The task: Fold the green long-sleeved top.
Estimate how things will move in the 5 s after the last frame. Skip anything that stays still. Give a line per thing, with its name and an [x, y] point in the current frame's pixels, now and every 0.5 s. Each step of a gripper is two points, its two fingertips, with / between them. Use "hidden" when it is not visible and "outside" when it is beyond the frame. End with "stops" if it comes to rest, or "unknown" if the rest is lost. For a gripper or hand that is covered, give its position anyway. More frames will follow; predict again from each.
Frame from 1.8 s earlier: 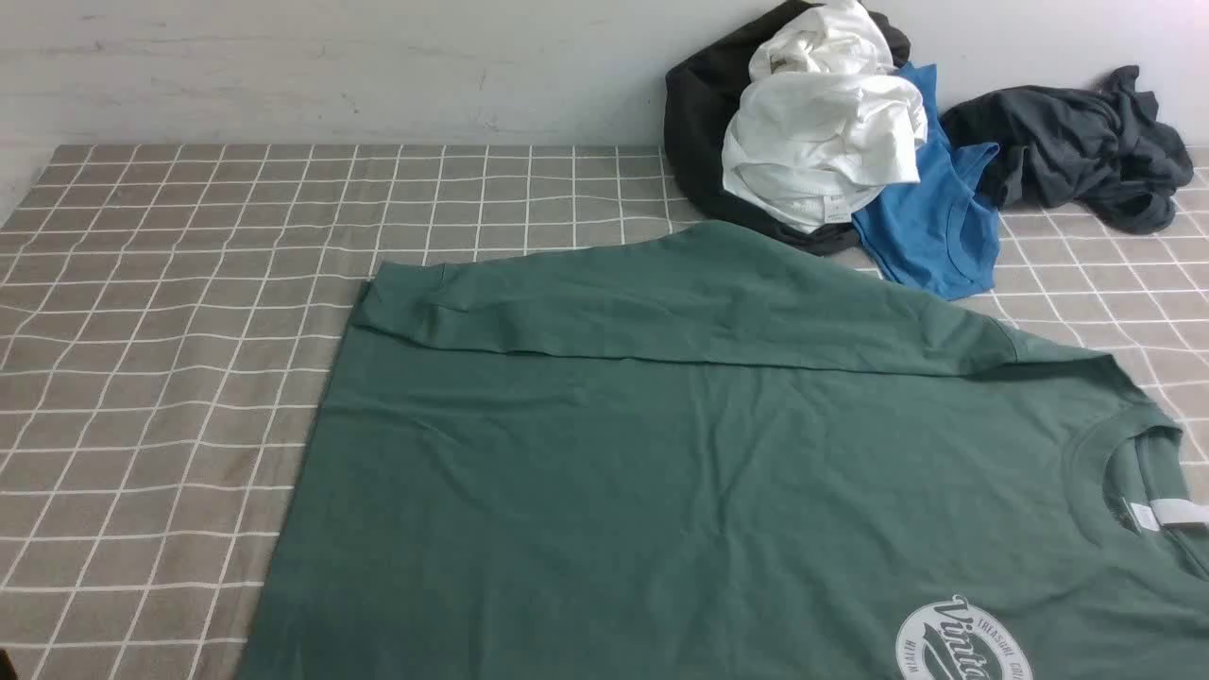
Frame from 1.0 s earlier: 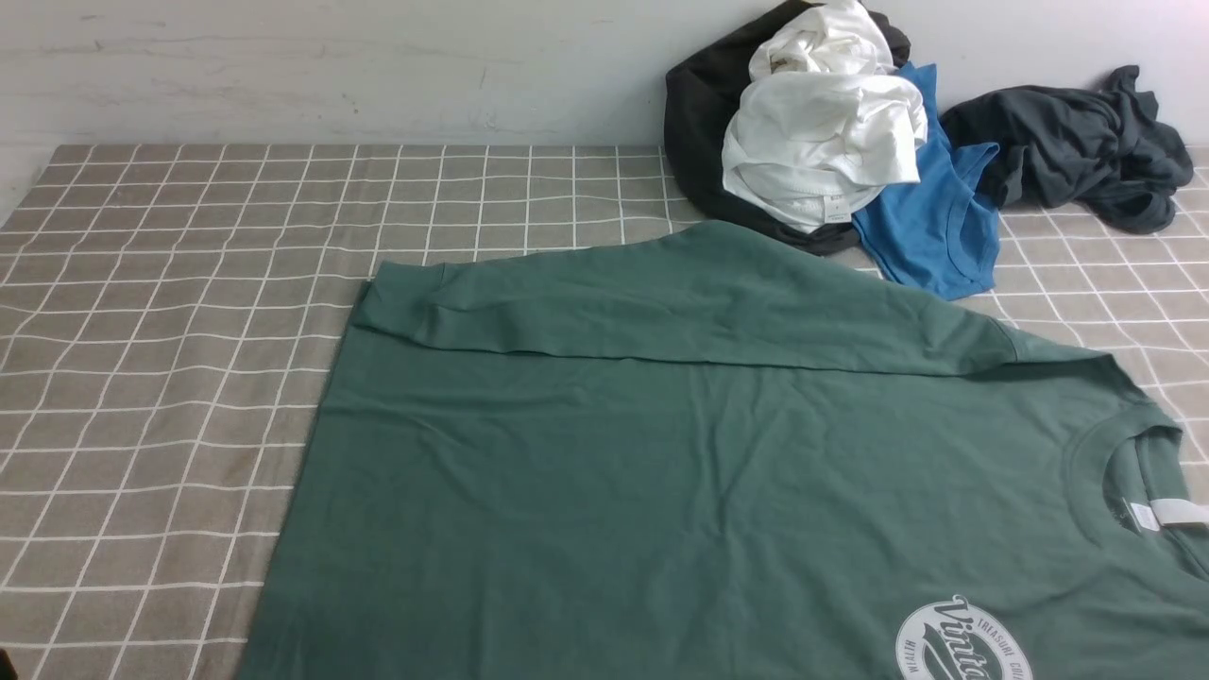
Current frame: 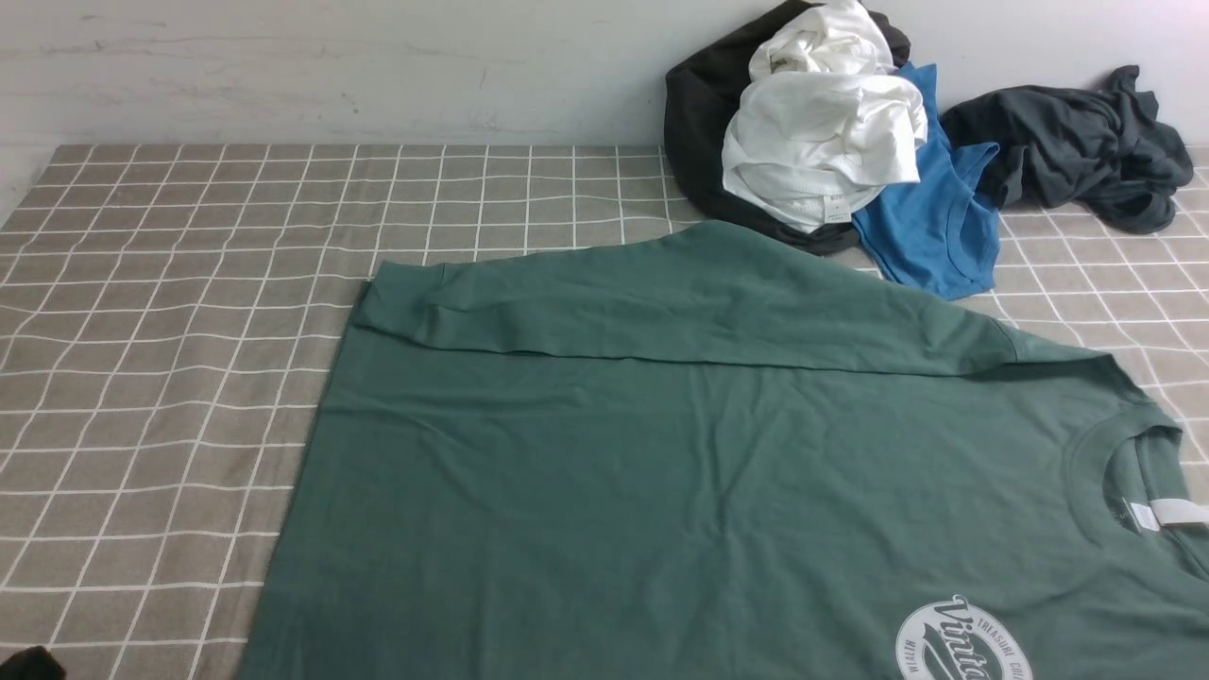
robot's left gripper: [29, 678]/[29, 678] [110, 641]/[110, 641] [81, 543]/[81, 543] outside outside outside outside [321, 453]/[325, 456] [358, 403]/[373, 411] [306, 268]/[368, 281] [367, 286]/[421, 293]
robot's right gripper: outside outside outside [1112, 605]/[1112, 605] outside outside outside outside [1055, 647]/[1055, 647] [969, 446]/[969, 446] [903, 446]/[903, 446]

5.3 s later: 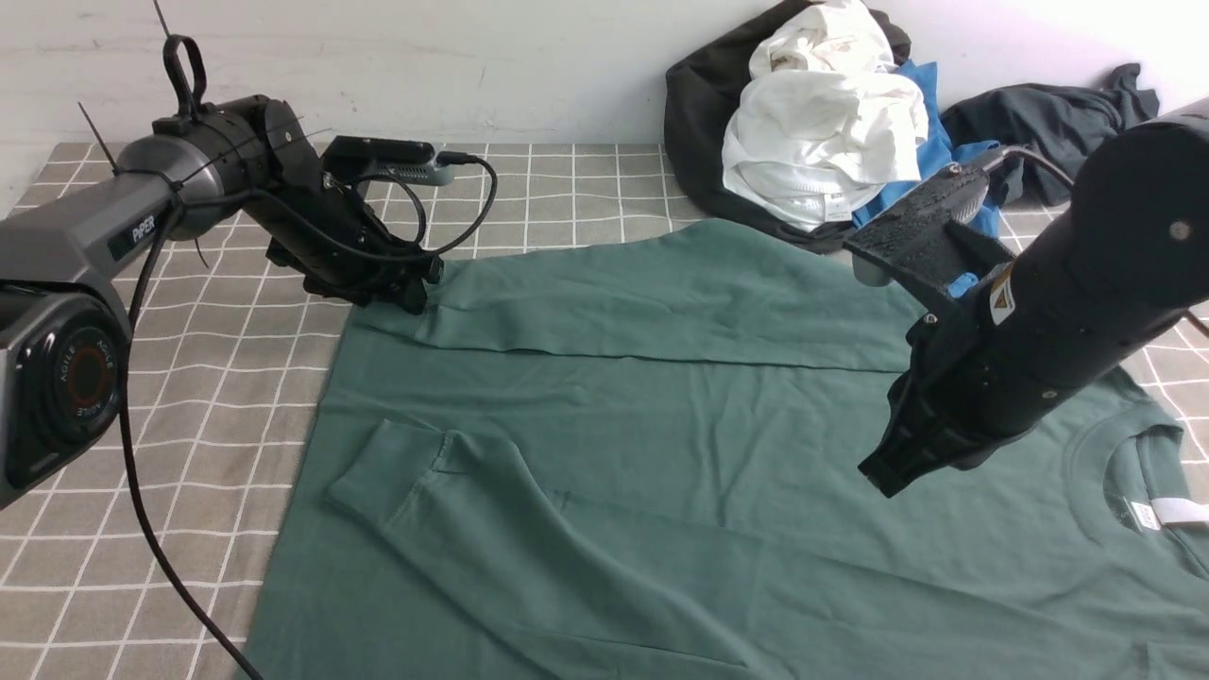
robot's left gripper: [380, 299]/[422, 304] [394, 262]/[398, 262] [320, 310]/[325, 309] [274, 548]/[290, 549] [280, 572]/[336, 605] outside outside outside outside outside outside
robot's right gripper: [900, 450]/[900, 450] [912, 457]/[912, 457] [985, 468]/[985, 468] [982, 645]/[982, 645] outside outside outside [865, 631]/[867, 626] [859, 641]/[861, 635] stops

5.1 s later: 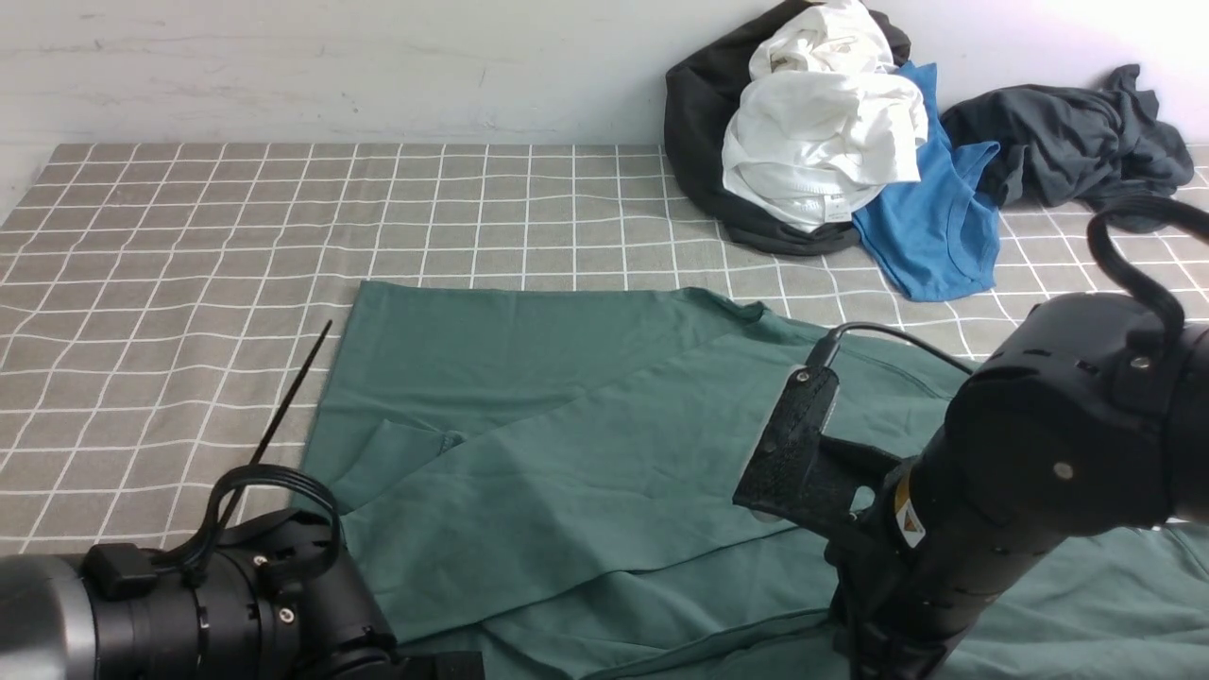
green long-sleeved top: [722, 516] [703, 462] [684, 409] [691, 399] [699, 399] [699, 399] [696, 399] [757, 386] [714, 371] [669, 383] [641, 397]
robot's left gripper: outside [280, 531]/[281, 534] [323, 245]/[324, 247] [356, 242]/[362, 248] [342, 238]/[373, 256] [500, 282]/[500, 282] [501, 284]/[501, 284] [442, 210]/[442, 210] outside outside outside
robot's right gripper: [855, 646]/[856, 640] [873, 516]/[874, 511] [776, 273]/[778, 270] [761, 247]/[777, 231] [913, 202]/[969, 176] [1118, 422]/[1188, 421] [1103, 436]/[1168, 439] [1198, 375]/[1207, 374] [902, 98]/[912, 95] [480, 314]/[499, 304] [560, 285]/[624, 241]

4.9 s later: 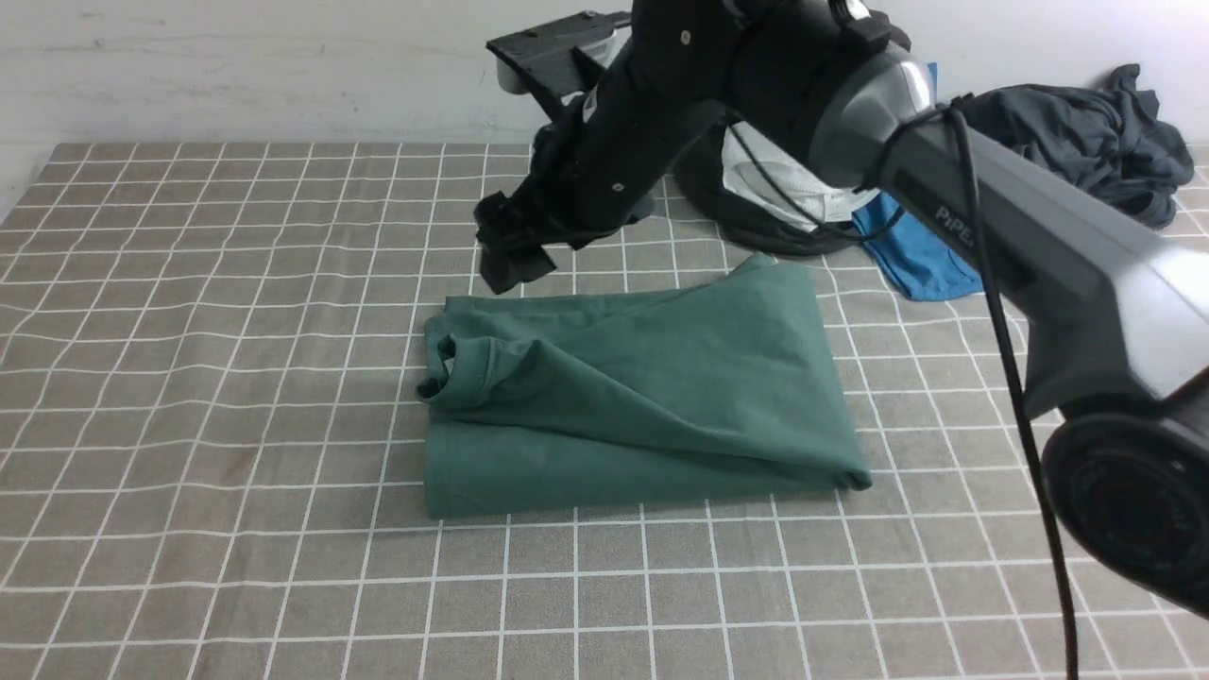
robot's right gripper: [489, 281]/[558, 243] [548, 406]/[593, 380] [429, 417]/[475, 380] [649, 288]/[681, 258] [908, 380]/[923, 361] [1030, 378]/[1046, 356] [1014, 354]/[1016, 353] outside outside stops

